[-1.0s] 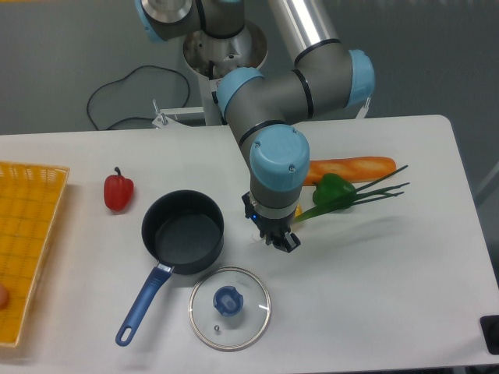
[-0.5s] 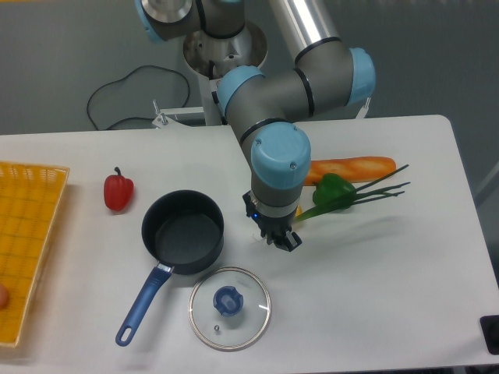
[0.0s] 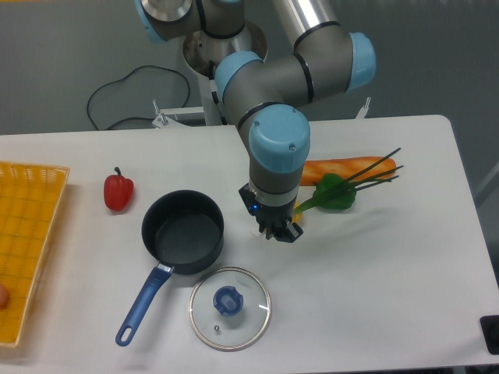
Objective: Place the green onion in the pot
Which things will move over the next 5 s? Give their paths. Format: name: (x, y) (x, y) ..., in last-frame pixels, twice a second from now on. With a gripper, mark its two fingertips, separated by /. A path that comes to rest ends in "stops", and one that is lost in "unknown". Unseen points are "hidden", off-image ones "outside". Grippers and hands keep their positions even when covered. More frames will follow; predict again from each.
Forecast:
green onion: (330, 195) (291, 196) (228, 192) (186, 189) (172, 209) (164, 218) (162, 221) (150, 246) (148, 252) (151, 248) (164, 252)
gripper: (281, 233)/(273, 225) (253, 236)/(245, 229) (192, 236)/(182, 230) (150, 230)/(140, 224) (136, 256)/(124, 250) (130, 269)/(118, 263) (130, 273)/(117, 268) (132, 281)/(119, 275) (127, 282)/(113, 276) (128, 280)/(115, 273) (135, 278)/(116, 266)

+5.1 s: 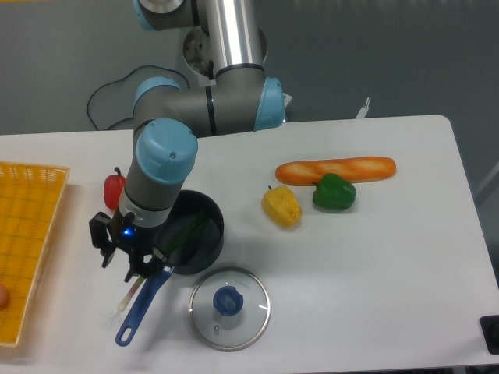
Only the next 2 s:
gripper: (139, 277)/(116, 262) (157, 282)/(116, 257) (193, 281)/(154, 257) (239, 261)/(204, 236) (276, 235)/(244, 208)

